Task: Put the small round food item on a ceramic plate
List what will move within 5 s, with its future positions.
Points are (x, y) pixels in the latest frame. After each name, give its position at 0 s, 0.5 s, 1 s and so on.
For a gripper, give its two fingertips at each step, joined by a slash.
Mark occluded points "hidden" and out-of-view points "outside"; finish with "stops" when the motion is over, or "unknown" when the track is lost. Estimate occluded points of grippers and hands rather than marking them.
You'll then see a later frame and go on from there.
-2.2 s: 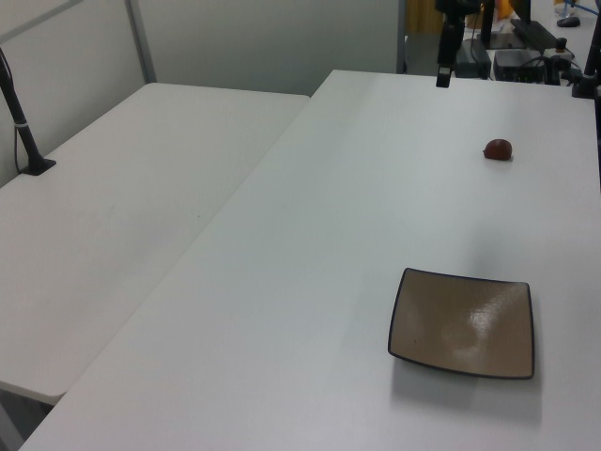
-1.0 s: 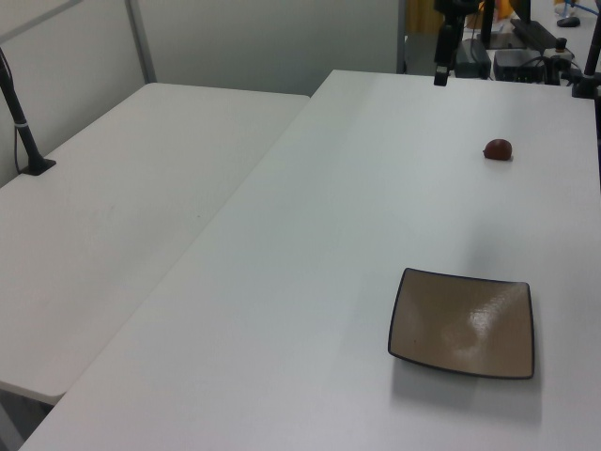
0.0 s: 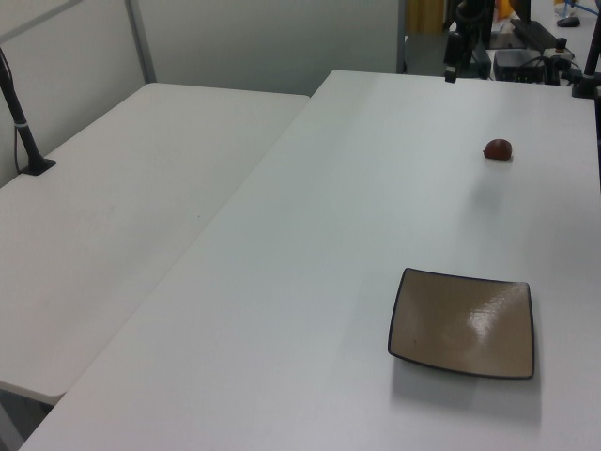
small round reddish-brown food item: (498, 149) (498, 149) (498, 149) (498, 149) (498, 149) (498, 149) (498, 149) (500, 140) (486, 102) (467, 80) (452, 99)
gripper: (462, 70)/(450, 84) (480, 92)/(470, 107) (488, 116)/(481, 132) (494, 134)/(490, 153) (497, 148)/(492, 168) (498, 149)/(493, 168) (497, 155)/(495, 163) (499, 150)/(498, 156) (483, 109)/(483, 115) (464, 90)/(465, 95) (449, 109)/(450, 115)

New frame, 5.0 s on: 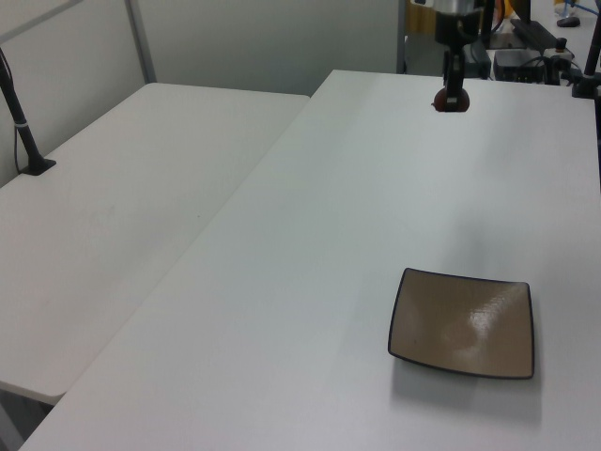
small round reddish-brown food item: (452, 100) (449, 146) (453, 209) (453, 273) (455, 312) (457, 326) stops
gripper: (449, 109)/(450, 115) (444, 153)/(444, 160) (455, 218)/(455, 228) (452, 283)/(451, 294) (459, 323)/(458, 335) (458, 329)/(457, 350) (447, 303)/(443, 336) (430, 195)/(417, 221) (438, 111)/(420, 129) (439, 95)/(429, 114) (438, 96)/(432, 116)

